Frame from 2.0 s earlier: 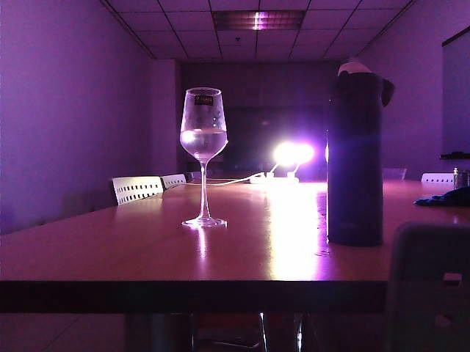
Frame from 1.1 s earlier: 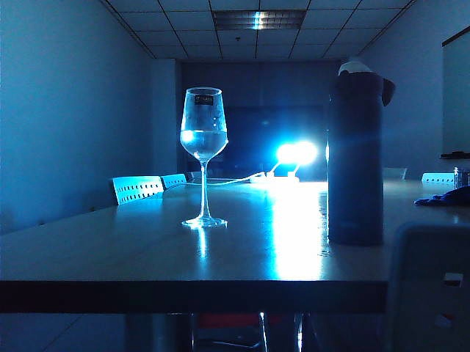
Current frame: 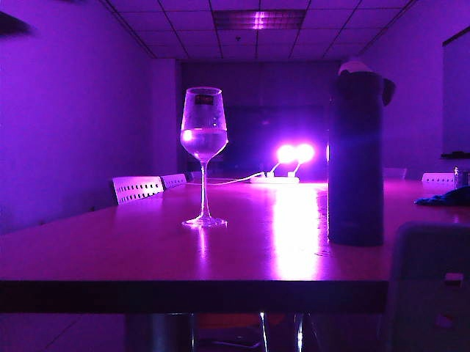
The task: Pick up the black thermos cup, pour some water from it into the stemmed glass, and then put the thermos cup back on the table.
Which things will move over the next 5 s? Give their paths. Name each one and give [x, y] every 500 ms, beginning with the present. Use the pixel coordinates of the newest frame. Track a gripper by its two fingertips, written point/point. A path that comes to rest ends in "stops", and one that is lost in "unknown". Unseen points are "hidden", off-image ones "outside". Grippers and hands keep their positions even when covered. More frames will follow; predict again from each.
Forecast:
black thermos cup: [356, 155] [356, 155] [356, 155] [356, 155] [356, 155] [355, 154] [351, 130] [339, 70] [309, 72] [279, 88] [270, 92]
robot's left gripper: [35, 31]/outside [100, 71]/[147, 47] [104, 84]/[152, 63] [104, 94]/[151, 74] [104, 97]/[151, 78] [104, 98]/[151, 78] [100, 79]/[148, 59] [106, 74]/[153, 60] [144, 91]/[186, 76] [166, 97]/[207, 82] [171, 102]/[213, 87]
robot's right gripper: outside [370, 66]/[416, 73] [341, 125]/[383, 128] [332, 143]/[372, 148] [313, 142]/[352, 148] [319, 141]/[347, 147] [318, 119]/[345, 128] [304, 59]/[330, 67] [282, 51]/[306, 53] [239, 88]/[259, 80] [238, 89]/[257, 74]

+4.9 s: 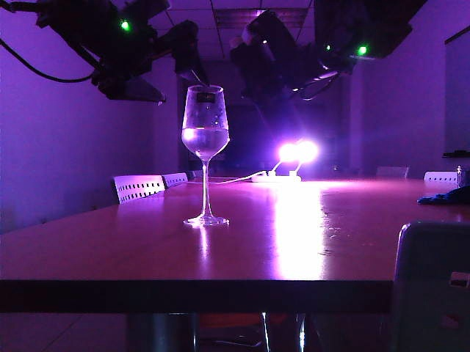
black thermos cup: [270, 92] [269, 92] [268, 89] [269, 84] [271, 77] [272, 71] [273, 67] [274, 65] stops
robot's left gripper: [170, 99]/[211, 84] [174, 110]/[216, 96] [174, 111]/[216, 97] [174, 113]/[216, 98] stops
robot's right gripper: [239, 90]/[258, 76] [236, 100]/[253, 81] [233, 99]/[245, 75] [235, 98]/[244, 70] [236, 91]/[242, 62] [236, 91]/[239, 60] [237, 88]/[238, 56] stops

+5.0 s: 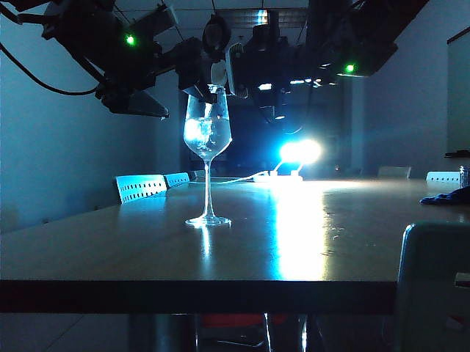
black thermos cup: [275, 62] [275, 62] [274, 64] [276, 55] [278, 43] [289, 28] [323, 66] [341, 104] [346, 136] [340, 154] [338, 155]
robot's left gripper: [174, 115]/[215, 101] [173, 116]/[215, 102] [173, 118]/[214, 105] [173, 118]/[214, 104] [167, 93]/[209, 77] [217, 47]/[256, 15] [214, 28]/outside [230, 52]/[271, 21] [269, 88]/[314, 62] [269, 87]/[314, 61] [268, 95]/[313, 69]
robot's right gripper: [239, 86]/[237, 54] [239, 86]/[237, 54] [238, 86]/[241, 54] [242, 66]/[262, 48] [253, 35]/[278, 30] [253, 1]/[277, 7] [293, 40]/[318, 46] [310, 73]/[339, 76] [308, 124]/[338, 126] [308, 142]/[338, 144] [308, 143]/[338, 147]

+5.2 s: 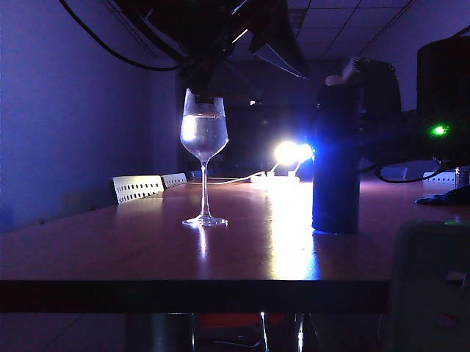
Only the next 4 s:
robot's left gripper: [267, 95]/[313, 69] [266, 97]/[311, 71] [246, 53]/[291, 22] outside outside outside outside outside outside
robot's right gripper: [307, 143]/[337, 147] [302, 134]/[343, 143] [333, 71]/[378, 85] outside outside outside outside outside outside

